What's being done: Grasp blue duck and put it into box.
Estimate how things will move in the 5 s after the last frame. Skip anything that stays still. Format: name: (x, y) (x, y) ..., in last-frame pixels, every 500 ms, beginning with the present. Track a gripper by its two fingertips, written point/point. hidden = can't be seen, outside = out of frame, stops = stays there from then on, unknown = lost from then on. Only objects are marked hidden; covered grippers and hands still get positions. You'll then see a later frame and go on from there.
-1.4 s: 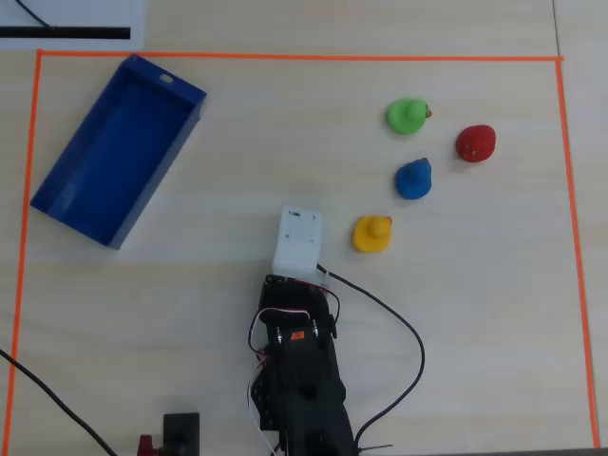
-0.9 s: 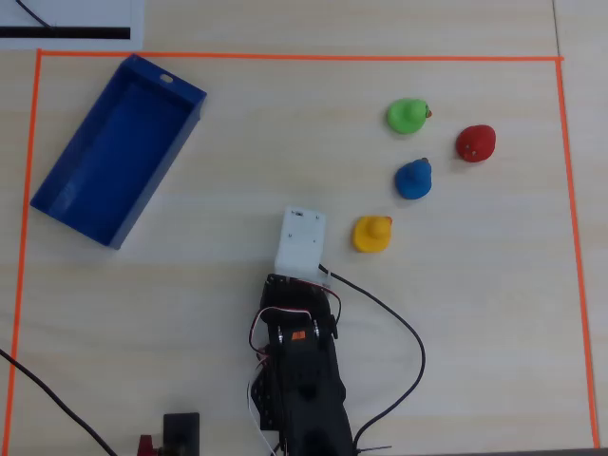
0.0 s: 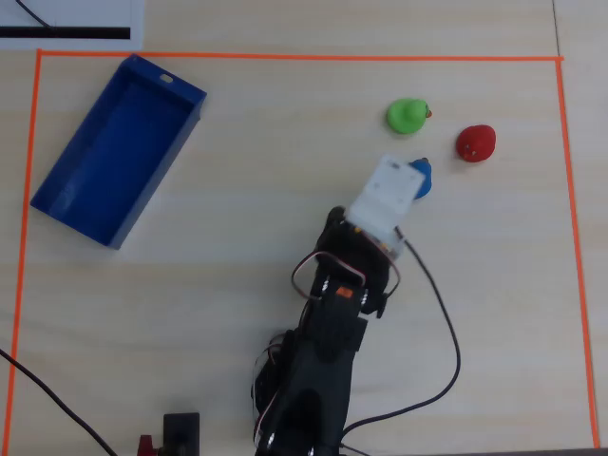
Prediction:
blue rubber duck: (413, 180) (413, 180) (413, 180) (413, 180) (414, 179) (414, 178) hidden hidden (84, 204) stops
gripper: (367, 218)/(354, 208) (493, 185)/(465, 149) (454, 190)/(426, 159) (446, 179)/(418, 149) (436, 183)/(414, 159) (423, 182)/(419, 177) (282, 140)/(277, 134) (116, 133)/(108, 130) (159, 131)/(109, 107) (258, 170)/(258, 170) (285, 262)/(285, 262)

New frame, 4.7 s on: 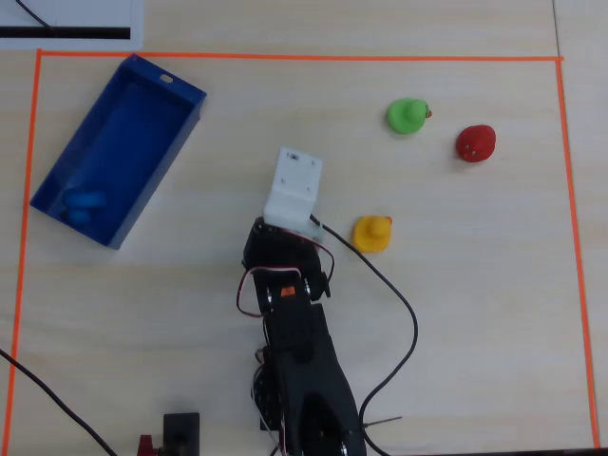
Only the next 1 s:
gripper: (272, 223)/(272, 223) (289, 277)/(289, 277) (290, 282)/(290, 282)

